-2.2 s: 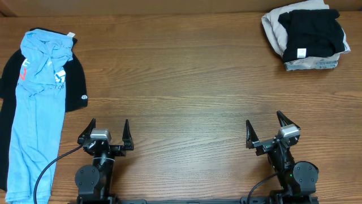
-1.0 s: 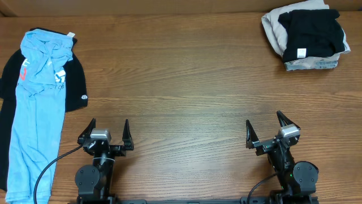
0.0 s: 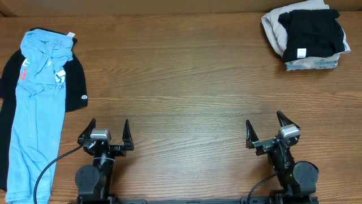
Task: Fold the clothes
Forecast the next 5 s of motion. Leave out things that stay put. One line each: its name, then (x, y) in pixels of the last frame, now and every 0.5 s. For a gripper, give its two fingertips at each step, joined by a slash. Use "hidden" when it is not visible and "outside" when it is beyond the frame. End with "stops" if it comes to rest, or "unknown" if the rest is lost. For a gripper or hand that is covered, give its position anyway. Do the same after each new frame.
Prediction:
light blue T-shirt: (38, 111) (38, 111) (38, 111) (38, 111) (38, 111) (38, 111) (38, 111) (38, 111) (54, 106) (111, 94) (155, 96)
robot's left gripper: (95, 120)/(126, 120) (96, 119)/(126, 119) (76, 113)/(113, 112) (61, 71)/(102, 73) (15, 58)/(51, 51) (11, 79)/(36, 71) (25, 78)/(44, 73) (35, 74)/(39, 73) (11, 49)/(11, 49) (92, 37)/(92, 37) (175, 52)/(179, 54)
robot's right gripper: (247, 121)/(276, 112) (249, 119)/(279, 110) (264, 114)/(301, 103) (250, 72)/(281, 61) (225, 76)/(244, 71) (226, 77)/(241, 74) (227, 79)/(241, 77) (228, 77)/(241, 75) (229, 75)/(240, 73) (252, 63)/(265, 63) (279, 63)/(292, 65)

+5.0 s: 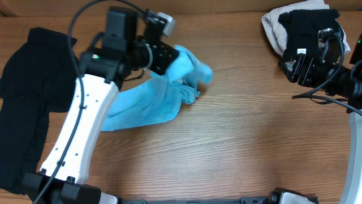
light blue T-shirt: (155, 96) (163, 102) (163, 102) (163, 102) (163, 102) (163, 102) (163, 102) (163, 102) (156, 96) (150, 90) (147, 87)
robot's left gripper: (175, 52)/(179, 54) (165, 51)/(185, 60) (124, 77)/(154, 83) (109, 111)/(133, 107) (106, 127)/(124, 121) (112, 124)/(120, 122) (112, 130)/(121, 127) (116, 129)/(116, 129) (107, 86)/(107, 86) (81, 30)/(81, 30) (85, 28)/(85, 28)
robot's right gripper: (279, 63)/(292, 65) (275, 71)/(291, 74) (255, 78)/(271, 79) (243, 80)/(260, 80) (243, 77)/(260, 78) (243, 77)/(260, 78) (243, 77)/(260, 78) (243, 77)/(260, 78) (243, 76)/(260, 77) (238, 74)/(254, 73) (201, 94)/(215, 93)

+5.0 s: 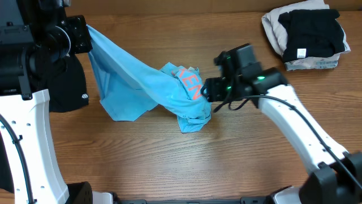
light blue T-shirt: (147, 87) (147, 87) (147, 87) (140, 81) (135, 79) (136, 93) (137, 94) (137, 94) (137, 93) (133, 90) (140, 89)
robot's left gripper: (85, 28)/(85, 28) (84, 28)/(84, 28) (83, 28)/(84, 28) (59, 14)/(59, 14) (36, 21)/(37, 21) (53, 25)/(54, 25) (57, 24)/(57, 24) (59, 24)/(59, 24) (59, 24)/(59, 24) (58, 21)/(58, 21) (37, 13)/(37, 13)
robot's right gripper: (201, 94)/(215, 93) (162, 110)/(180, 102) (167, 104)/(179, 98) (224, 83)/(227, 82) (263, 78)/(274, 79) (218, 90)/(231, 90) (169, 116)/(184, 110) (167, 115)/(180, 108) (170, 115)/(178, 110) (181, 115)/(181, 115) (264, 54)/(264, 54)

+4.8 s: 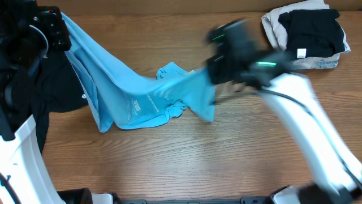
light blue T-shirt: (131, 87) (153, 92) (165, 122) (165, 114) (161, 84) (164, 90) (167, 95) stops
robot's left gripper: (49, 12)/(49, 12) outside outside (7, 7)/(8, 7) outside (73, 28)/(73, 28) (72, 44)/(72, 44) (67, 60)/(90, 60) (63, 36)/(96, 34) (59, 22)/(94, 18) (59, 22)/(95, 19)
robot's right gripper: (218, 64)/(218, 64) (314, 74)/(315, 74) outside (275, 19)/(275, 19) (247, 8)/(247, 8) (238, 46)/(238, 46) (240, 72)/(240, 72) (224, 103)/(230, 103) (226, 71)/(242, 72) (221, 61)/(235, 61) (226, 66)/(236, 66)

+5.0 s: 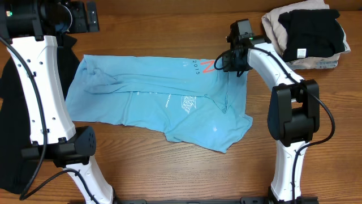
light blue T-shirt: (166, 97) (166, 97) (166, 97) (166, 97) (166, 97) (167, 96) (170, 92) (175, 88) stops
robot's left gripper: (59, 22)/(95, 19) (59, 22)/(95, 19) (59, 23)/(95, 19) (59, 23)/(95, 19) (59, 23)/(95, 20) (59, 23)/(95, 20) (59, 22)/(95, 19) (53, 26)/(91, 22) (37, 80)/(82, 71) (70, 116)/(101, 103) (81, 121)/(109, 116)
robot's right gripper: (226, 66)/(236, 66) (232, 66)/(235, 66) (235, 74)/(235, 74) (231, 87)/(238, 87) (231, 98)/(247, 99) (234, 96)/(241, 97) (244, 73)/(244, 73) (254, 54)/(275, 60) (262, 75)/(289, 80) (237, 99)/(265, 105) (235, 100)/(259, 106)

